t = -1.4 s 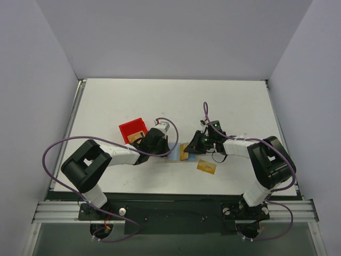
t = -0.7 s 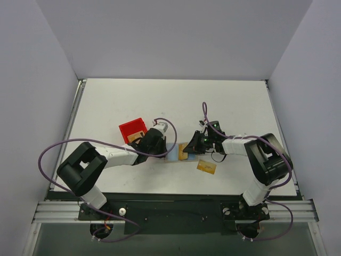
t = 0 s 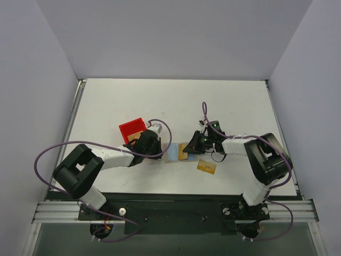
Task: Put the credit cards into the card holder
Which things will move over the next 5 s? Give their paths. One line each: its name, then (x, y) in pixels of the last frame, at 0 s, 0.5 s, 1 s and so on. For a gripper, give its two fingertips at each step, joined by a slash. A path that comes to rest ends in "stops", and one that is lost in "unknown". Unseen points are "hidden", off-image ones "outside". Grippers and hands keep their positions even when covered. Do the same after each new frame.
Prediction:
robot's left gripper: (162, 153)/(162, 153) (164, 151)/(164, 151) (164, 151)/(164, 151) (164, 151)/(164, 151) (164, 151)/(164, 151) (166, 153)/(166, 153) (166, 154)/(166, 154) (166, 154)/(166, 154) (167, 154)/(167, 154) stops
robot's right gripper: (183, 151)/(184, 151) (181, 151)/(181, 152) (179, 151)/(180, 152) (177, 151)/(177, 151) (175, 151)/(178, 152) (177, 151)/(184, 153) (182, 151)/(189, 151) (188, 150)/(191, 151) (190, 152)/(191, 152) (187, 152)/(188, 152) (182, 153)/(183, 153)

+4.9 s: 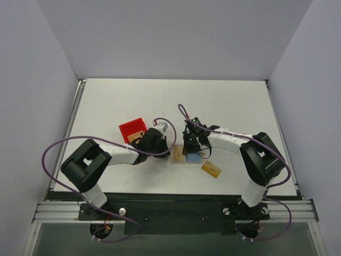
gold credit card: (212, 170) (212, 170) (212, 170) (212, 170) (212, 171) (214, 176) (218, 177) (218, 177) (218, 178) (217, 179) (217, 181)
robot's left gripper: (169, 153)/(169, 153) (168, 153)/(168, 153) (160, 147)/(161, 148) (158, 150)/(159, 150) stops
robot's right gripper: (183, 153)/(184, 153) (186, 149)/(187, 149) (211, 156)/(212, 156) (215, 161)/(216, 161) (211, 163)/(211, 163) (209, 171)/(210, 171) (225, 165)/(225, 166) (229, 173)/(230, 174) (224, 172)/(224, 172) (218, 173)/(219, 174) (227, 176)/(227, 177)

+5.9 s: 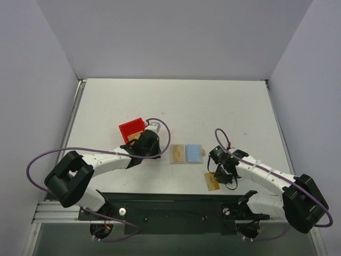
gold credit card: (212, 181) (210, 181) (209, 180) (206, 181) (203, 181) (197, 181) (191, 181) (186, 181) (186, 182) (183, 186) (181, 189)
robot's right gripper: (219, 181)/(220, 182) (212, 180)/(213, 181) (213, 172)/(218, 174) (210, 175)/(215, 177) (204, 177)/(208, 178) (198, 181)/(201, 182) (189, 182)/(192, 182) (195, 169)/(199, 170) (187, 172)/(191, 172) (184, 176)/(187, 176) (181, 180)/(185, 179)

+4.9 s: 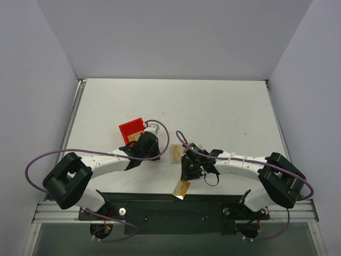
gold credit card: (181, 189) (181, 190) (182, 190) (182, 190) (182, 190) (182, 190) (181, 187) (185, 174) (181, 155) (181, 143) (178, 144)
robot's left gripper: (160, 153)/(160, 153) (160, 153)/(160, 153) (172, 163)/(172, 163) (179, 178)/(179, 178) (180, 180)/(180, 180) (179, 180)/(179, 180) (177, 178)/(177, 178) (164, 149)/(171, 151) (163, 142)/(173, 145) (164, 144)/(170, 146) (169, 143)/(173, 146)
robot's right gripper: (182, 179)/(185, 179) (179, 178)/(182, 178) (189, 186)/(194, 186) (188, 196)/(192, 197) (184, 197)/(189, 198) (183, 198)/(187, 199) (185, 192)/(186, 192) (188, 179)/(189, 180) (185, 160)/(185, 160) (185, 148)/(185, 149) (183, 151)/(183, 151)

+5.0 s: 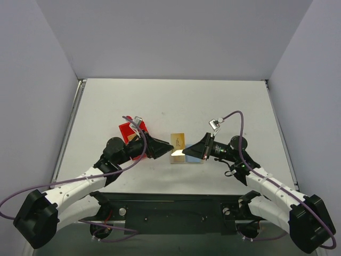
gold credit card: (178, 145) (175, 147) (178, 149) (180, 150) (185, 150) (194, 148) (201, 149) (201, 151) (200, 152) (203, 152) (203, 152)
robot's left gripper: (169, 143)/(173, 146) (172, 145)/(173, 146) (174, 146)/(174, 146) (178, 150)/(178, 150) (178, 150)/(178, 150) (166, 145)/(172, 145) (163, 149)/(169, 149) (178, 150)/(178, 150) (179, 156)/(179, 156) (183, 152)/(183, 152) (185, 155)/(185, 155)
robot's right gripper: (183, 151)/(183, 151) (180, 153)/(180, 153) (181, 152)/(183, 151) (182, 150)/(184, 150) (182, 151)/(183, 150) (193, 146)/(194, 146) (202, 150)/(203, 150) (200, 148)/(200, 149) (200, 152)/(201, 152) (202, 151)/(203, 151) (203, 151)/(204, 151)

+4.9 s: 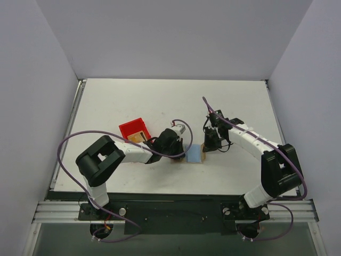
gold credit card: (204, 151) (202, 153) (201, 153) (198, 153) (196, 153) (194, 153) stops
robot's left gripper: (184, 155)/(184, 155) (186, 155)/(186, 155) (186, 155)/(186, 155) (186, 155)/(186, 155) (186, 155)/(186, 155) (185, 155)/(185, 155) (185, 147)/(185, 147) (191, 152)/(191, 152) (184, 154)/(184, 154) (179, 153)/(179, 153) (168, 149)/(168, 149)
robot's right gripper: (204, 151)/(204, 151) (202, 152)/(203, 152) (200, 152)/(201, 152) (197, 152)/(198, 152) (195, 152)/(196, 152) stops

